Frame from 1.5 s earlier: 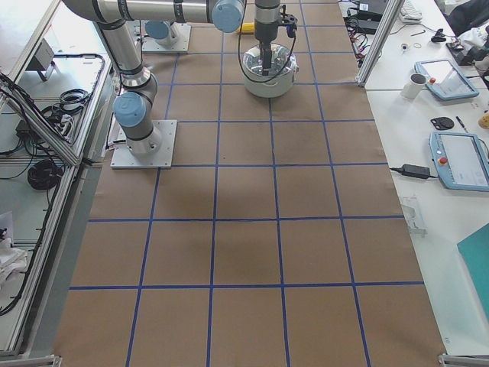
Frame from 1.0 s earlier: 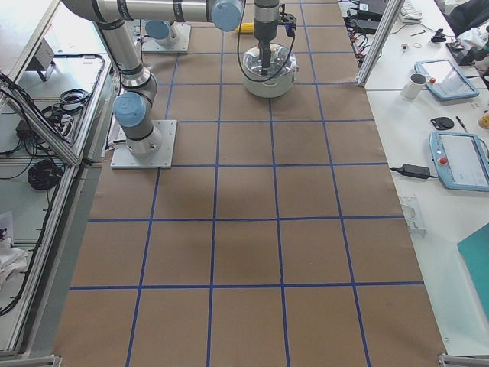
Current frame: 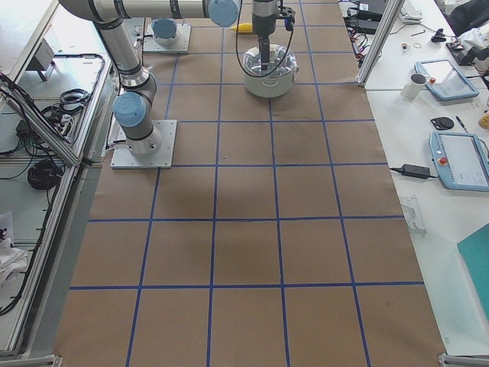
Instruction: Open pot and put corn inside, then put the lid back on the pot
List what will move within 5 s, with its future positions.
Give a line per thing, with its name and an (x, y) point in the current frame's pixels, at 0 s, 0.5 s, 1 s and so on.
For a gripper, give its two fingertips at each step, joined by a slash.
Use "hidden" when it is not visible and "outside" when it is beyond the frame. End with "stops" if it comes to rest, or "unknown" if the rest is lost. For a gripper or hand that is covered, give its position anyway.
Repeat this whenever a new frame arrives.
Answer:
robot's left gripper: outside/(260, 1) (254, 9)/(256, 18) (253, 18)/(256, 27) (253, 21)/(256, 29) (253, 25)/(255, 29) (251, 23)/(252, 26) (248, 22)/(248, 25) (248, 22)/(248, 25) (248, 21)/(248, 24) (247, 20)/(247, 23) (252, 18)/(252, 21)
robot's right gripper: (263, 56)/(265, 70) (275, 45)/(276, 59) (270, 40)/(269, 53) (267, 44)/(265, 56) (268, 46)/(266, 58) (269, 48)/(268, 58) (269, 51)/(268, 57) (269, 50)/(269, 57) (267, 46)/(266, 53) (267, 39)/(267, 45) (273, 46)/(273, 53)

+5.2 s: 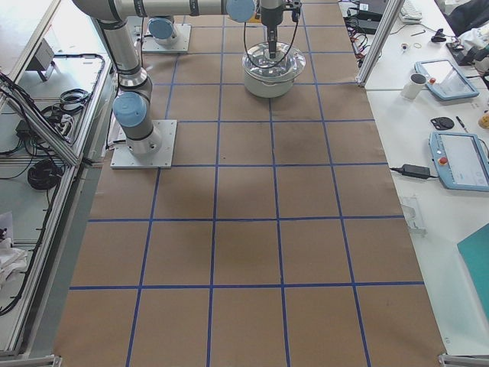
yellow corn cob: hidden hidden (246, 24) (257, 33) (266, 40) (269, 46) (271, 52) (270, 57) (270, 63) (270, 68) (270, 69)
robot's left gripper: (255, 17)/(255, 20) (259, 18)/(259, 22) (260, 23)/(260, 27) (265, 38)/(266, 41) (281, 36)/(281, 40) (283, 40)/(284, 43) (280, 49)/(281, 52) (278, 52)/(279, 56) (279, 52)/(281, 56) (279, 50)/(282, 56) (279, 42)/(283, 50)

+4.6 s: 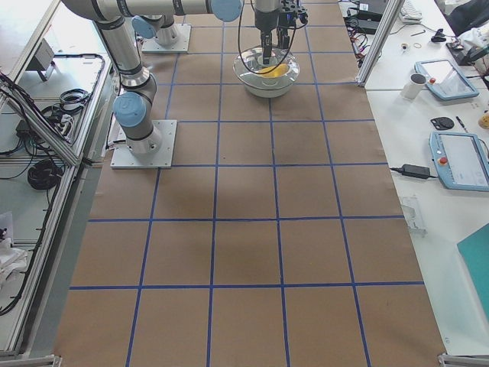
glass pot lid: (266, 67) (266, 58) (266, 50) (266, 45) (266, 47) (266, 49) (267, 52) (267, 54) stops
robot's left gripper: (279, 49)/(282, 56) (279, 38)/(282, 47) (281, 2)/(284, 10) outside outside outside outside stops
robot's right gripper: (266, 55)/(267, 64) (265, 55)/(266, 63) (268, 45)/(268, 53) (266, 36)/(265, 43) (265, 39)/(265, 46) (265, 42)/(264, 48) (267, 44)/(265, 51) stops

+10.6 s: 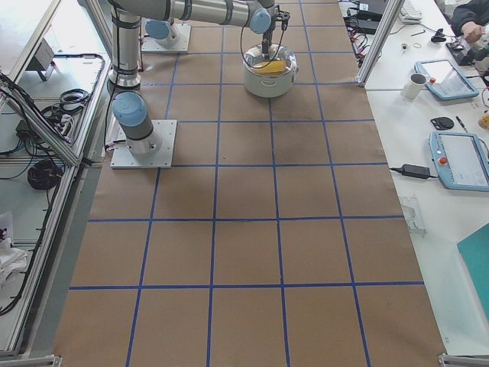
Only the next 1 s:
robot's right gripper: (269, 50)/(267, 59) (271, 43)/(268, 55) (264, 29)/(262, 42)

